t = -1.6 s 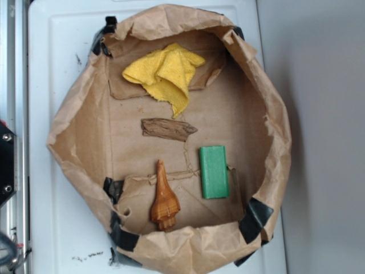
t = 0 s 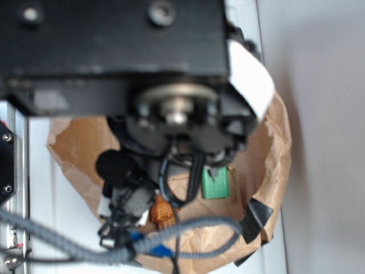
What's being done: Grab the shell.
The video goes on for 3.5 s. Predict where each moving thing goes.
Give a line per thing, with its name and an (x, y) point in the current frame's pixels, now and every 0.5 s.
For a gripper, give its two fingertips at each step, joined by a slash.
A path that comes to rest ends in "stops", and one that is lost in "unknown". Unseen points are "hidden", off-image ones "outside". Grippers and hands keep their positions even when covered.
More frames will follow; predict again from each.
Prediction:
orange-brown spiral shell: (165, 201) (165, 201) (165, 201) hidden hidden (173, 203) (185, 204) (187, 176)
green rectangular block: (214, 172) (214, 172) (214, 172) (214, 172) (214, 172) (214, 172) (216, 172) (216, 163)
robot gripper: (154, 151)/(208, 151) (146, 155)/(196, 155) (137, 158)/(184, 158) (137, 176)/(181, 177) (143, 203)/(182, 205) (156, 190)/(184, 190) (170, 188)/(187, 184) (173, 174)/(182, 164)

